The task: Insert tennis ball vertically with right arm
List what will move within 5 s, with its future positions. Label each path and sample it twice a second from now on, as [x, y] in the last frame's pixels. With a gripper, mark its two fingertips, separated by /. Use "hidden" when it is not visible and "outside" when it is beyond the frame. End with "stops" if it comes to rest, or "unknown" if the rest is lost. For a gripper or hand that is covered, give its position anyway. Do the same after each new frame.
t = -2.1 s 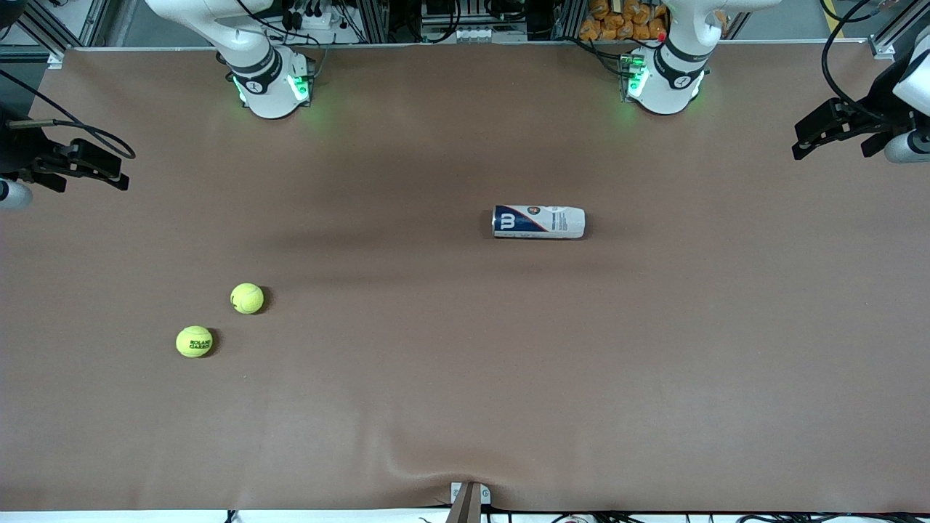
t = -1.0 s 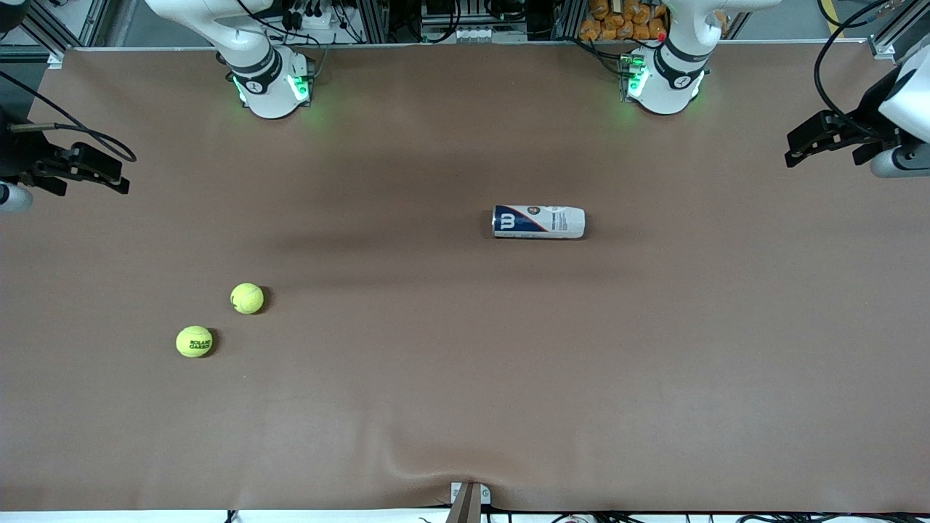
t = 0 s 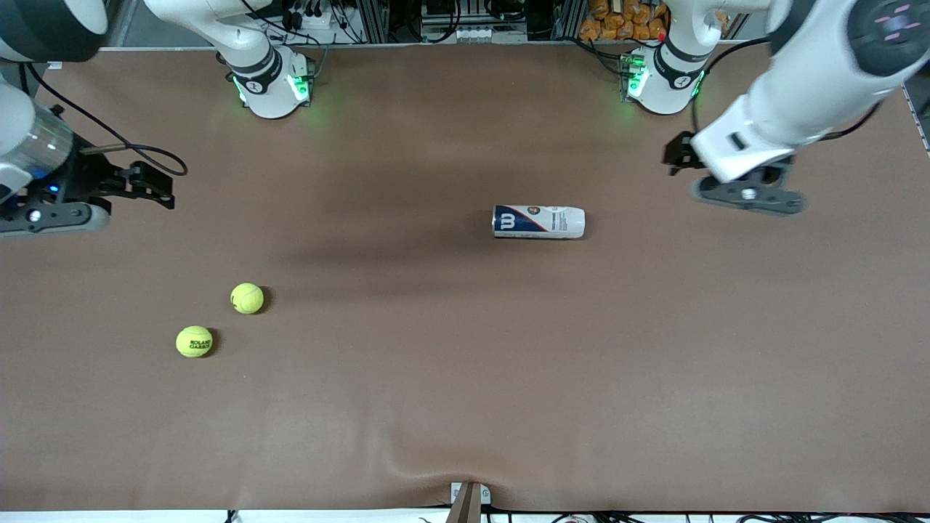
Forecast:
yellow tennis ball: [247, 298] [247, 298] [247, 298] [248, 298] [248, 298] [248, 298] [248, 298] [241, 301] [221, 308] [210, 309] [205, 305]
robot's left gripper: [674, 171]/[731, 181] [628, 181]/[680, 197] [604, 192]/[653, 209] [591, 193]/[639, 211] [560, 189]/[603, 211] [522, 185]/[555, 211] [510, 173]/[532, 203] [512, 179]/[525, 211] [512, 191]/[519, 224] [514, 198]/[519, 231] [510, 199]/[514, 232]
robot's right gripper: [113, 210]/[172, 204] [153, 243]/[205, 238] [180, 273]/[226, 270] [211, 284]/[252, 282] [222, 294]/[261, 292] [225, 295]/[263, 293] [227, 299]/[261, 297] [229, 303]/[256, 300] [206, 312]/[236, 306] [187, 312]/[219, 302] [188, 309]/[221, 296]

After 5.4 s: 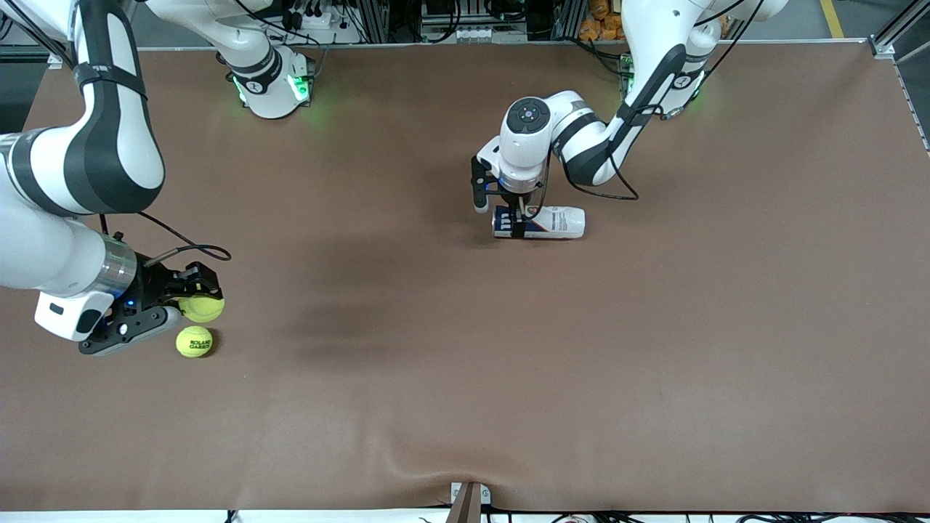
white and blue tennis ball can: [539, 222] [539, 222] [539, 222] [539, 220] [539, 221] [539, 221] [538, 222] [536, 223] [520, 222] [499, 219] [478, 213]
robot's left gripper: [510, 200]/[514, 233] [508, 201]/[512, 233] [507, 201]/[510, 234] [507, 201]/[510, 233] [507, 204]/[508, 235] [506, 205]/[507, 237] [506, 208]/[507, 235] [504, 210]/[505, 236] [493, 218]/[495, 244] [468, 224]/[474, 251] [435, 211]/[448, 238]

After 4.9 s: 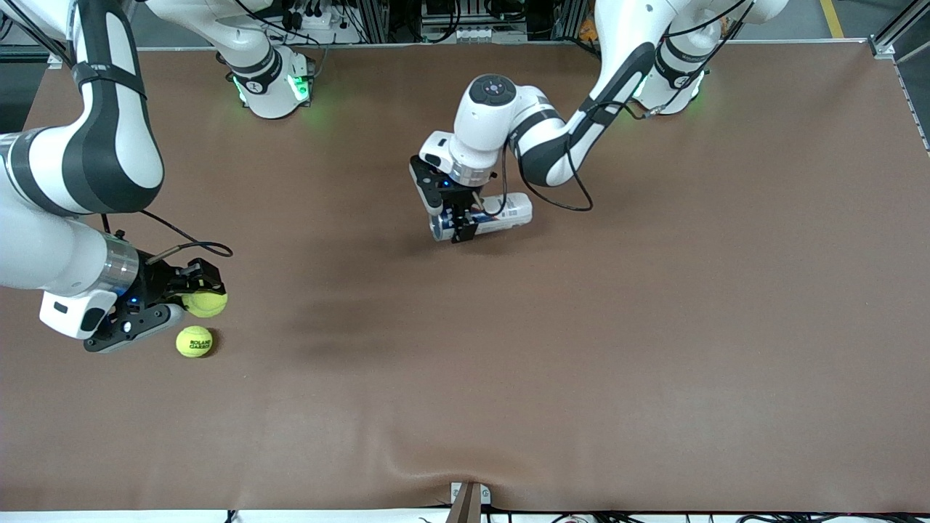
yellow tennis ball: [205, 298] [206, 297] [206, 297] [218, 291] [233, 283] [248, 275] [278, 257] [301, 233] [327, 222] [344, 218] [354, 218]
white and blue tennis ball can: [482, 216] [464, 205] [446, 193] [430, 191] [414, 192] [398, 193] [394, 202] [383, 214] [378, 222] [377, 230] [378, 236]
robot's left gripper: [442, 214]/[454, 240] [418, 203]/[436, 228] [404, 199]/[426, 221] [394, 193]/[420, 209] [379, 200]/[407, 210] [367, 205]/[398, 214] [363, 212]/[394, 221] [353, 221]/[385, 230] [344, 220]/[375, 232] [346, 227]/[380, 239] [348, 229]/[381, 242]
robot's right gripper: [190, 304]/[222, 290] [190, 304]/[222, 290] [191, 303]/[222, 290] [202, 297]/[234, 284] [213, 292]/[245, 279] [232, 280]/[264, 270] [263, 258]/[297, 251] [287, 232]/[321, 229] [323, 210]/[358, 210] [328, 218]/[360, 219] [340, 213]/[372, 214]

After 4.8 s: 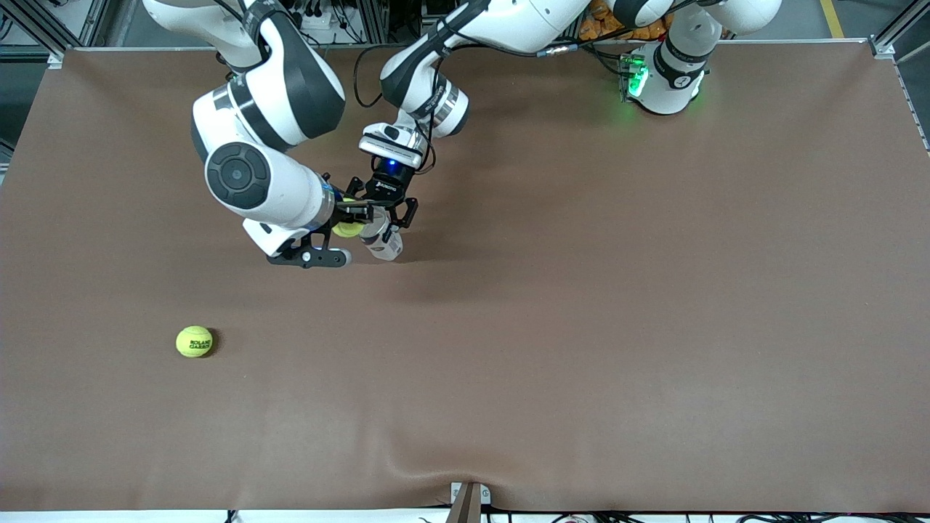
yellow tennis ball: [347, 219] [364, 217] [368, 219] [369, 222] [372, 221] [372, 221] [372, 222] [371, 229] [370, 236] stops
robot's right gripper: [332, 217]/[364, 218] [346, 214]/[377, 215] [350, 219]/[381, 219] [351, 222]/[382, 223] [344, 222]/[387, 224] [341, 224]/[385, 226] [336, 222]/[379, 225] [330, 225]/[373, 227] [325, 227]/[369, 230] [258, 264]/[302, 263] [190, 319]/[234, 310]

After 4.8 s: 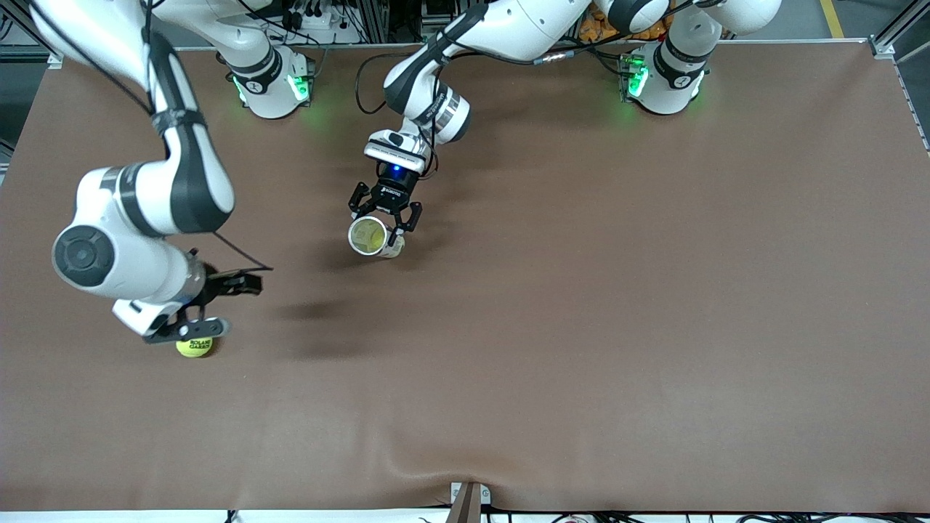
yellow tennis ball: [193, 341] [193, 341] [193, 341] [193, 341] [197, 340] [202, 341] [238, 303] [281, 265] [325, 230] [355, 208] [363, 208]
robot's right gripper: [211, 296]/[256, 290] [171, 347]/[213, 333] [157, 359]/[200, 344] [168, 351]/[207, 338] [185, 347]/[213, 336] [188, 350]/[215, 339] [225, 308]/[253, 301] [297, 249]/[327, 249] [331, 216]/[362, 218] [343, 202]/[373, 203] [349, 196]/[379, 198]

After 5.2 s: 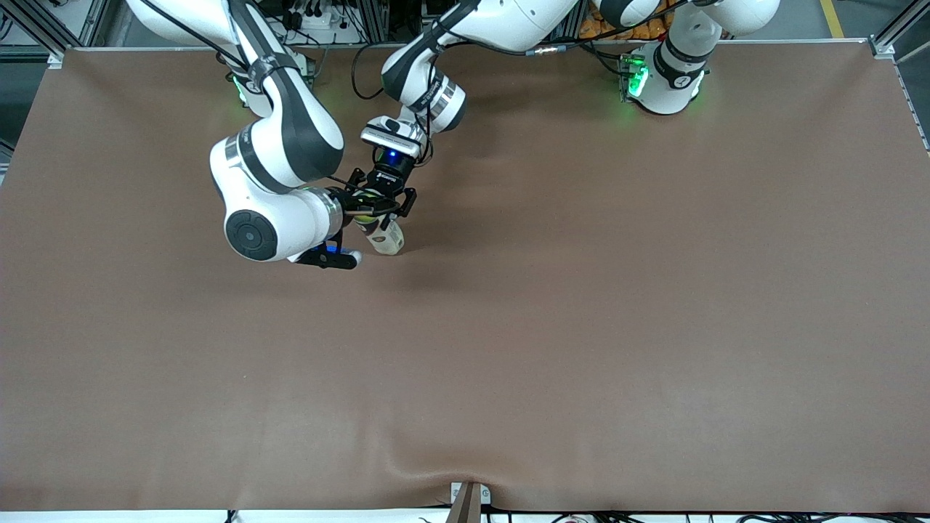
yellow tennis ball: [366, 211] [381, 228] stops
robot's left gripper: [349, 217]/[380, 229] [349, 217]/[380, 229] [347, 214]/[384, 228] [353, 213]/[390, 227] [360, 211]/[395, 224] [364, 204]/[398, 217] [367, 197]/[401, 211] [366, 174]/[402, 185] [364, 145]/[402, 152] [365, 113]/[407, 117] [387, 88]/[434, 87]
robot's right gripper: [342, 196]/[383, 199] [329, 202]/[371, 207] [330, 201]/[371, 206] [330, 200]/[371, 205] [329, 200]/[370, 205] [319, 206]/[362, 210] [277, 232]/[324, 233] [168, 249]/[219, 246] [85, 248]/[141, 240] [50, 245]/[110, 235] [37, 238]/[100, 228]

